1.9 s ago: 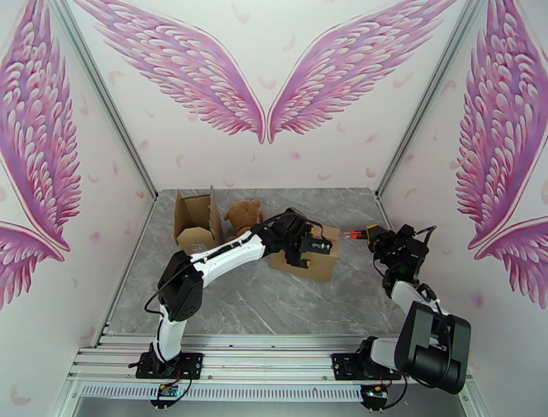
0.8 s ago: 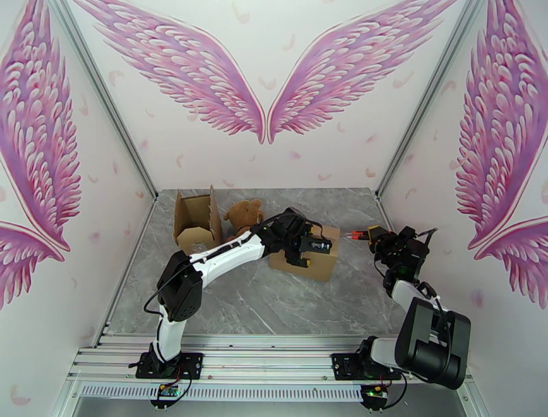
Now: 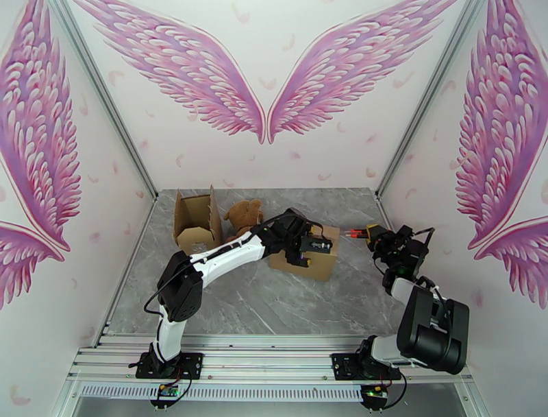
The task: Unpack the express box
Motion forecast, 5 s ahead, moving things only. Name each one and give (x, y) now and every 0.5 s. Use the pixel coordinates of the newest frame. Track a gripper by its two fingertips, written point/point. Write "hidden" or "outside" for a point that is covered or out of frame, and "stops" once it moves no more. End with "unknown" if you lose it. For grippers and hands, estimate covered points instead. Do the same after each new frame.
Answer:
taped cardboard box: (305, 251) (304, 249) (304, 247) (303, 245) (303, 243) (303, 242) (303, 241) (302, 239) (301, 240) (300, 243) (296, 245)
red and black utility knife: (359, 233) (355, 236) (353, 240) (352, 244) (351, 248) (352, 257) stops
left gripper: (308, 263)/(310, 230) (307, 261)/(309, 228) (305, 258)/(307, 226) (304, 255)/(305, 224) (302, 252)/(302, 222) (301, 242)/(286, 213) (298, 238)/(279, 215) (297, 236)/(282, 223) (299, 235)/(287, 226) (300, 233)/(292, 225) (298, 226)/(294, 219)
right gripper: (367, 227)/(367, 240) (362, 230)/(362, 242) (359, 233)/(361, 245) (356, 236)/(359, 248) (354, 239)/(358, 251) (355, 249)/(359, 259) (356, 243)/(359, 252) (358, 225)/(359, 232) (341, 226)/(343, 233) (321, 234)/(322, 241) (311, 247)/(313, 254)

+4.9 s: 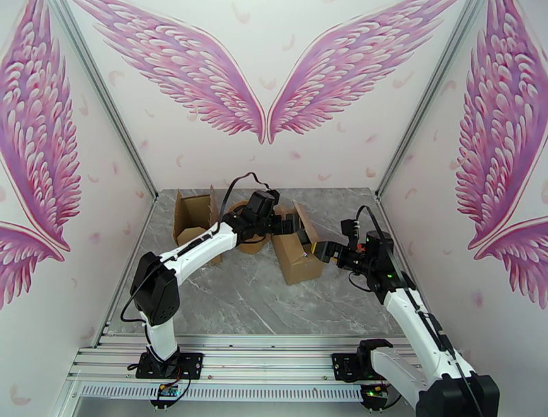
left gripper: (298, 226)/(294, 219) (299, 228)/(295, 221) (295, 233)/(292, 224) (290, 237)/(288, 228) (285, 239)/(283, 229) (278, 239)/(277, 230) (273, 240)/(273, 231) (271, 240)/(270, 232) (275, 242)/(274, 232) (281, 245)/(280, 235) (282, 246)/(282, 236)
right gripper: (313, 246)/(314, 253) (303, 254)/(305, 261) (305, 254)/(307, 261) (307, 254)/(308, 262) (298, 243)/(300, 252) (288, 229)/(289, 239) (301, 231)/(302, 241) (309, 233)/(310, 243) (303, 226)/(304, 235) (290, 225)/(290, 236) (288, 230)/(288, 241)

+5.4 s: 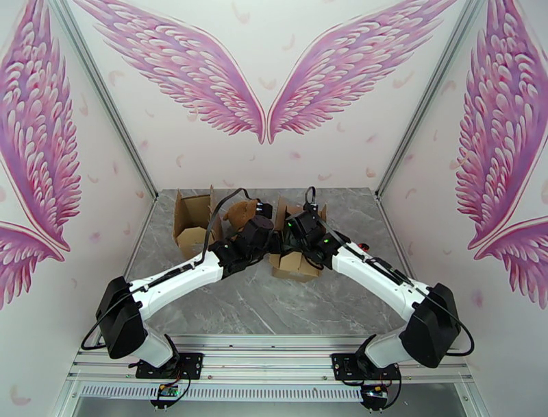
taped cardboard box: (298, 243) (297, 242) (298, 242) (298, 242) (299, 240) (301, 237) (297, 238) (295, 239) (291, 235) stops
grey plush toy: (297, 239) (297, 239) (296, 236) (296, 230) (294, 223) (292, 216) (294, 196) (301, 172) (355, 178) (336, 228) (327, 239)
left gripper: (281, 247)/(281, 237) (280, 247)/(280, 237) (281, 247)/(281, 237) (281, 247)/(280, 237) (280, 246)/(279, 236) (280, 244)/(278, 234) (278, 244)/(277, 235) (277, 245)/(276, 235) (273, 232)/(271, 222) (275, 226)/(273, 217) (283, 226)/(281, 216)
right gripper: (286, 232)/(288, 245) (285, 234)/(288, 245) (286, 232)/(289, 244) (294, 230)/(295, 242) (296, 222)/(297, 235) (296, 213)/(299, 227) (299, 191)/(303, 208) (307, 167)/(311, 187) (359, 169)/(358, 188) (332, 212)/(332, 224) (322, 214)/(322, 224)

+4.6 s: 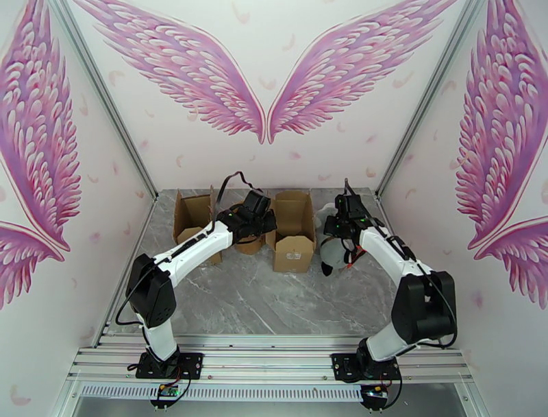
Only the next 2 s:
grey plush toy: (332, 239) (325, 239) (324, 239) (321, 232) (319, 227)
left gripper: (276, 225)/(273, 215) (285, 227)/(283, 216) (216, 255)/(171, 259) (179, 267)/(142, 279) (193, 253)/(158, 256)
right gripper: (327, 221)/(327, 232) (320, 213)/(321, 222) (336, 255)/(335, 272) (328, 250)/(361, 249) (323, 246)/(358, 245)

